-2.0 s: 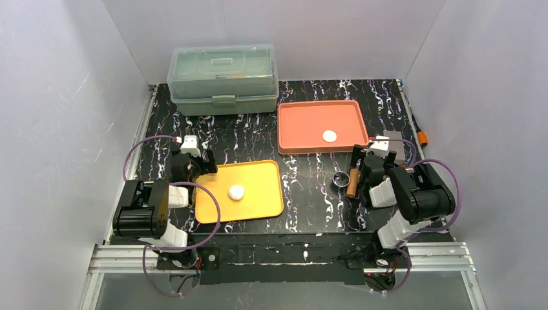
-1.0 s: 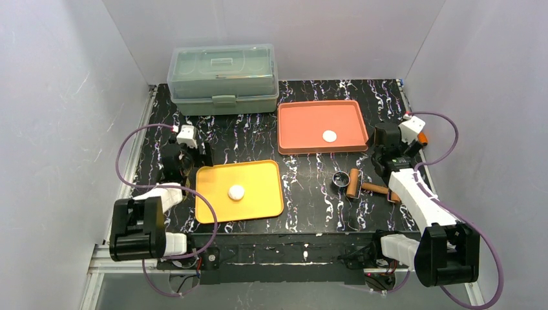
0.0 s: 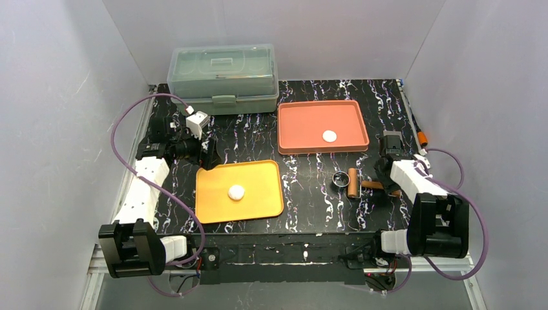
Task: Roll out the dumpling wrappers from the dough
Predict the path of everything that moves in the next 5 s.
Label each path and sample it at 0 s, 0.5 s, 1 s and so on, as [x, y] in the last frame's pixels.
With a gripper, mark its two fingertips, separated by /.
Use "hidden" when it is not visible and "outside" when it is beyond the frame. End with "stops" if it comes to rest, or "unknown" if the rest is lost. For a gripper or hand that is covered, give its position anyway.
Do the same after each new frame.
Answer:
wooden dough roller: [372, 185] [376, 181] [366, 175] [309, 141] [264, 125] [250, 122] [246, 125] [244, 139] [245, 152] [248, 157] [249, 157]
robot's left gripper: [205, 150]/[222, 160] [206, 151]/[223, 161] [207, 152]/[224, 161] [217, 141]/[230, 152] [235, 135]/[244, 149] [242, 139]/[247, 145] [241, 145]/[244, 149] [235, 159]/[237, 163] [235, 171]/[236, 177] stops
robot's right gripper: [380, 172]/[388, 189] [374, 176]/[381, 186] [373, 175]/[376, 179] [317, 130]/[323, 132] [252, 118]/[258, 119] [241, 117]/[247, 118] [236, 127]/[254, 126] [260, 146]/[283, 133] [255, 147]/[264, 125] [252, 163]/[253, 148] [248, 158]/[247, 150]

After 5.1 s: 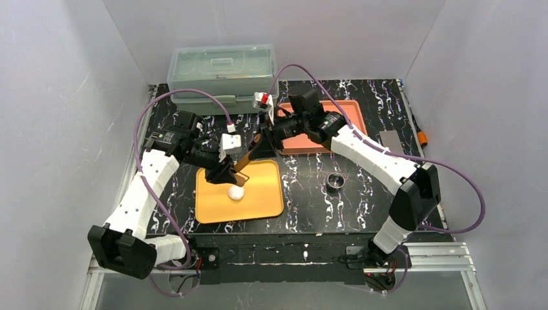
wooden dough roller: [249, 157] [252, 158] [256, 160] [254, 168] [252, 179] [250, 190] [249, 200] [253, 202] [254, 200] stops
white dough lump: [236, 193] [236, 193] [236, 193] [237, 193] [237, 193] [238, 193] [239, 193] [243, 192] [245, 190] [248, 189] [250, 189]
robot's left gripper: [238, 174]/[239, 180] [237, 174]/[238, 179] [234, 154]/[240, 176] [201, 155]/[220, 167] [196, 162]/[215, 171] [195, 159]/[210, 166] [199, 174]/[211, 176] [205, 173]/[205, 173] stops
robot's right gripper: [248, 158]/[248, 150] [249, 159]/[249, 152] [259, 154]/[263, 149] [250, 182]/[252, 173] [255, 189]/[254, 180] [248, 200]/[245, 192] [247, 200]/[244, 193] [250, 202]/[246, 195] [256, 203]/[251, 197] stops

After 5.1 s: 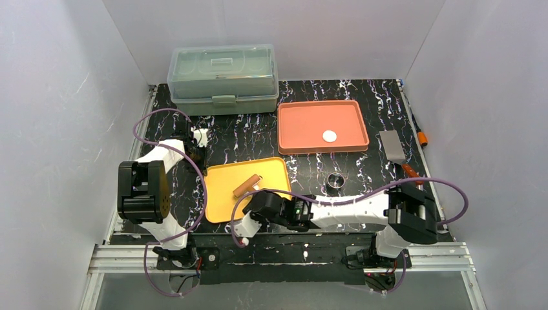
wooden dough roller: [259, 199] [259, 197] [261, 197] [259, 193] [253, 186] [258, 194] [266, 197] [267, 194] [266, 194] [263, 201] [262, 211]
robot's right gripper: [260, 200]/[255, 193] [263, 198]/[259, 192] [259, 194]/[255, 187] [256, 190]/[252, 183] [254, 183]/[251, 175] [264, 197]/[260, 189] [266, 200]/[263, 192] [264, 192]/[263, 184] [267, 193]/[267, 184] [261, 195]/[260, 186] [268, 207]/[266, 199]

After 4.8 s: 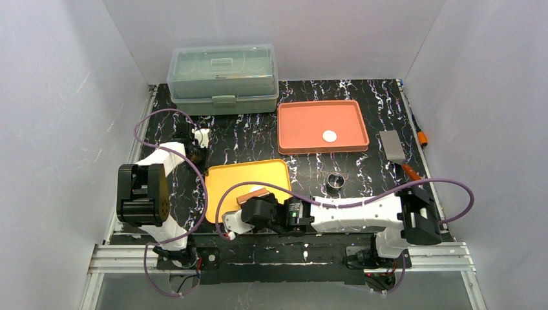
wooden dough roller: [260, 211] [264, 211] [268, 213] [270, 214] [270, 211] [278, 216] [285, 212] [275, 199] stops
robot's right gripper: [263, 206]/[261, 197] [271, 208]/[268, 200] [275, 210]/[272, 203] [277, 210]/[273, 202] [281, 213]/[277, 205] [280, 211]/[277, 204] [289, 212]/[285, 205] [289, 203]/[285, 195] [281, 193]/[275, 187] [278, 195]/[272, 190] [279, 197]/[273, 192]

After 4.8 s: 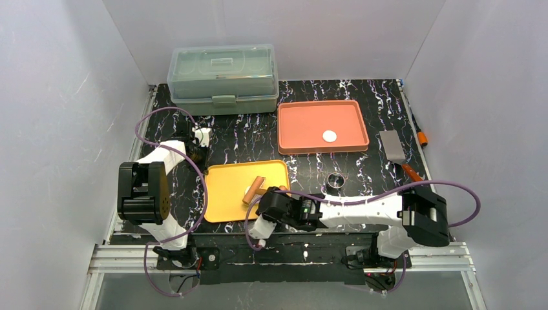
robot's right gripper: [275, 196]/[269, 191] [280, 201]/[274, 196] [278, 202]/[273, 197] [273, 201]/[268, 195] [280, 205]/[274, 199] [270, 199]/[265, 193] [273, 201]/[269, 195] [269, 198]/[264, 191] [268, 195]/[263, 189] [270, 194]/[266, 187] [269, 188]/[264, 181]

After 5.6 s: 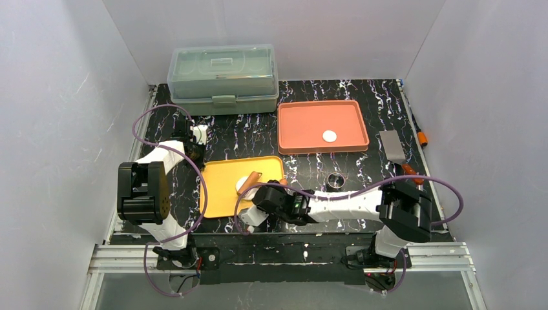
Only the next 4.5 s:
wooden dough roller: [265, 193] [262, 190] [258, 186] [255, 183] [254, 183] [261, 187] [253, 181] [245, 177] [256, 179] [270, 184]
robot's right gripper: [275, 191]/[270, 184] [269, 187]/[265, 181] [267, 187]/[262, 181] [273, 190]/[268, 184] [263, 183]/[259, 178] [272, 190]/[267, 184] [258, 182]/[253, 176] [249, 174]/[244, 168] [261, 168]/[257, 162] [279, 188]/[275, 182]

